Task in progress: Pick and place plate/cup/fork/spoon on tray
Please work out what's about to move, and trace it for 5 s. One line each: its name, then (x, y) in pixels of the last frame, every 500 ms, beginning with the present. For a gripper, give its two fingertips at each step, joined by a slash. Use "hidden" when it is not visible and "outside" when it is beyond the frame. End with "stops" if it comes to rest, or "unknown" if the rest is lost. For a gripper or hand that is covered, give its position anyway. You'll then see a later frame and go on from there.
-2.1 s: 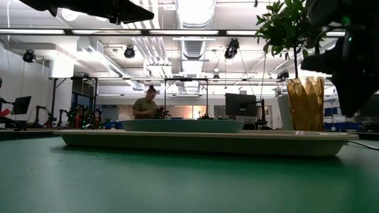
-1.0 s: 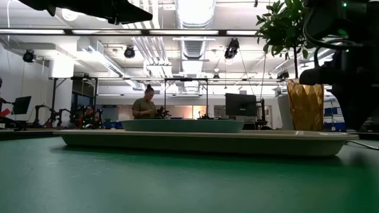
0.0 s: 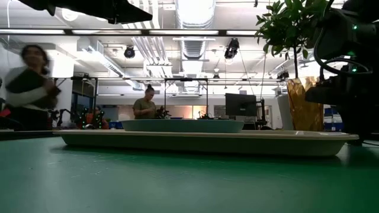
metal spoon: (357, 143) (326, 123) (295, 104) (278, 114) (273, 129) (275, 132) stops
amber faceted cup: (306, 108) (306, 108) (306, 108) (306, 108) (306, 108) (306, 108) (306, 108) (306, 108) (306, 108) (305, 105) (286, 91)
robot's left gripper: (150, 18)/(151, 17) (150, 19)/(150, 19) (149, 25)/(149, 25) (141, 28)/(142, 29) (131, 25)/(131, 25) (124, 22)/(124, 22) (124, 22)/(124, 22) (125, 23)/(125, 23) stops
robot's right gripper: (342, 148)/(343, 148) (332, 103)/(332, 103) (293, 78)/(293, 78) (264, 106)/(264, 106) (257, 118)/(259, 118) (248, 102)/(261, 107) (249, 72)/(249, 72) (286, 63)/(286, 63) (286, 79)/(296, 80) (287, 85)/(288, 85) (276, 60)/(276, 60)

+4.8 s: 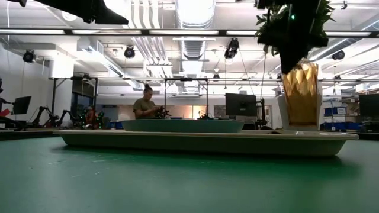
amber faceted cup: (301, 95) (263, 86) (261, 106) stops
robot's left gripper: (127, 23)/(127, 23) (127, 23)/(127, 23) (127, 23)/(127, 23) (122, 24)/(121, 22) (101, 29)/(97, 27) (92, 30)/(89, 28) (94, 34)/(90, 31) (96, 37)/(92, 35) (97, 41)/(93, 39) (97, 43)/(93, 41) (99, 48)/(95, 46)
robot's right gripper: (281, 74)/(282, 74) (250, 51)/(250, 51) (241, 73)/(242, 74) (244, 29)/(249, 33) (246, 17)/(245, 19) (285, 21)/(284, 22) (315, 16)/(314, 16) (322, 26)/(321, 27) (317, 46)/(315, 46) stops

